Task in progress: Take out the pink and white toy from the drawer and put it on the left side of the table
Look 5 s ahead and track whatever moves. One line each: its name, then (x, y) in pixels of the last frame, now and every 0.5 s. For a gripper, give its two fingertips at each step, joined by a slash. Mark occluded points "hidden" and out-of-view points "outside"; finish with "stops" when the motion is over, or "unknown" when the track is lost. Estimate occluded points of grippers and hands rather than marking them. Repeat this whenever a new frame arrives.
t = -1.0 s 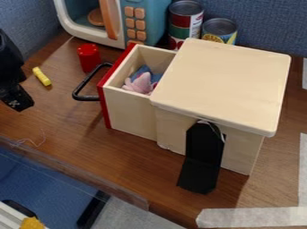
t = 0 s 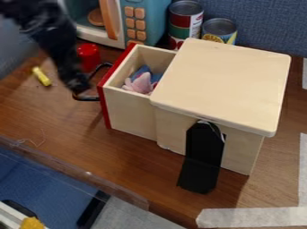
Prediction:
pink and white plush toy: (141, 87) (141, 87) (141, 87) (141, 88) (137, 82) (116, 72) (65, 66) (39, 90) (28, 105) (24, 111) (24, 111)
black robot gripper: (83, 91)/(73, 66) (125, 75)/(115, 52) (143, 76)/(136, 54) (149, 83)/(151, 69) (140, 76)/(149, 68) (114, 65)/(127, 59) (63, 64)/(72, 56) (45, 96)/(50, 83) (36, 109)/(41, 95) (41, 102)/(47, 88) (56, 80)/(63, 68)

